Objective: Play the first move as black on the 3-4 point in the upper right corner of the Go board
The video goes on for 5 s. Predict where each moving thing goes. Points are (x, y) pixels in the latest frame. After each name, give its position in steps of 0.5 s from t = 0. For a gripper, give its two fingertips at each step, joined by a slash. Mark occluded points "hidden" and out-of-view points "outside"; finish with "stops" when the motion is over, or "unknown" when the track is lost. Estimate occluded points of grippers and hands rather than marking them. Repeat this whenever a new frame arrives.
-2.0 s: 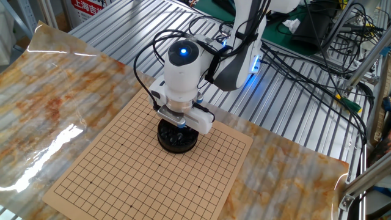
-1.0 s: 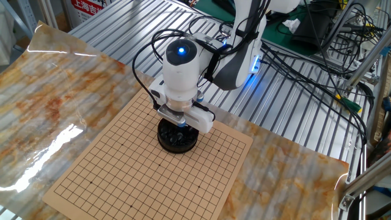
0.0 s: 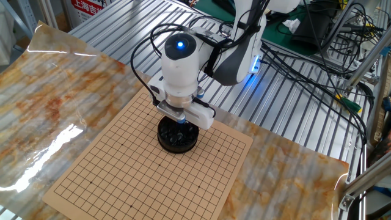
gripper: (179, 126)/(181, 128) (180, 125)/(182, 127) (180, 126)/(182, 127) (177, 124)/(179, 126) (173, 120)/(176, 122) (174, 120)/(176, 122) (174, 122)/(177, 123) stops

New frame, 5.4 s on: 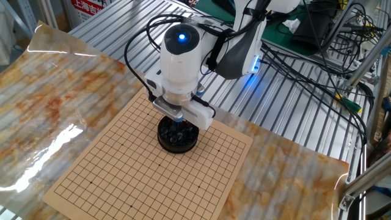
gripper: (175, 124)/(178, 126) (175, 124)/(178, 126) (175, 124)/(178, 126) (176, 124)/(178, 126) (175, 125)/(178, 126) (175, 125)/(178, 126) (175, 125)/(178, 126) (175, 125)/(178, 126) (175, 125)/(178, 126) (175, 125)/(178, 126) (166, 119)/(187, 134)

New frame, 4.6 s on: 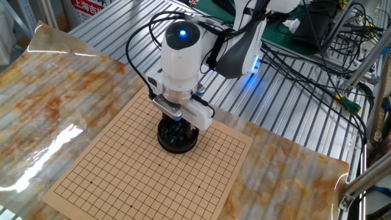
gripper: (175, 125)/(178, 126) (166, 119)/(187, 134) (166, 122)/(188, 136) (166, 124)/(188, 138) (166, 124)/(188, 138) (166, 124)/(188, 138) (178, 132)/(178, 132) (178, 133)/(178, 133) (178, 133)/(178, 133) (178, 133)/(178, 133) (175, 131)/(180, 135)

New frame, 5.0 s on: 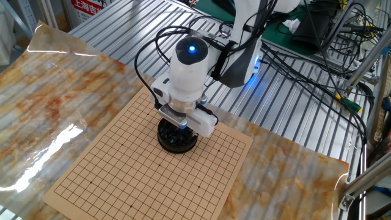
gripper: (178, 133)/(178, 133) (167, 126)/(188, 140) (167, 126)/(188, 140) (167, 127)/(188, 140) (167, 127)/(188, 140) (167, 127)/(188, 140) (167, 127)/(188, 140) (176, 133)/(176, 133) (176, 133)/(176, 133) (176, 133)/(176, 133) (166, 126)/(186, 140)

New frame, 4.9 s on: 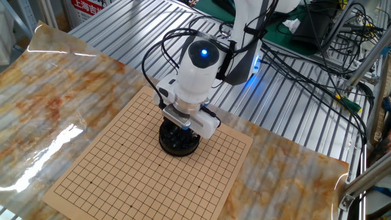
gripper: (176, 133)/(176, 133) (166, 125)/(187, 140) (165, 125)/(186, 140) (165, 125)/(186, 140) (165, 125)/(186, 140) (165, 125)/(186, 140) (165, 125)/(186, 140) (175, 132)/(175, 132) (176, 131)/(177, 131) (178, 128)/(179, 128) (179, 127)/(179, 128)

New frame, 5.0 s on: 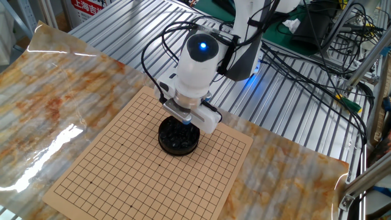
black Go stone: (180, 131) (180, 126) (181, 123) (178, 127) (173, 129) (166, 131) (159, 135) (156, 136) (146, 142) hidden hidden
gripper: (179, 127)/(179, 128) (180, 122)/(180, 122) (181, 120)/(181, 120) (177, 124)/(178, 124) (175, 125)/(176, 125) (167, 130)/(167, 130) (160, 134)/(160, 135) (156, 135)/(157, 135) (148, 139)/(149, 139) (138, 146)/(139, 146) (135, 145)/(136, 146)

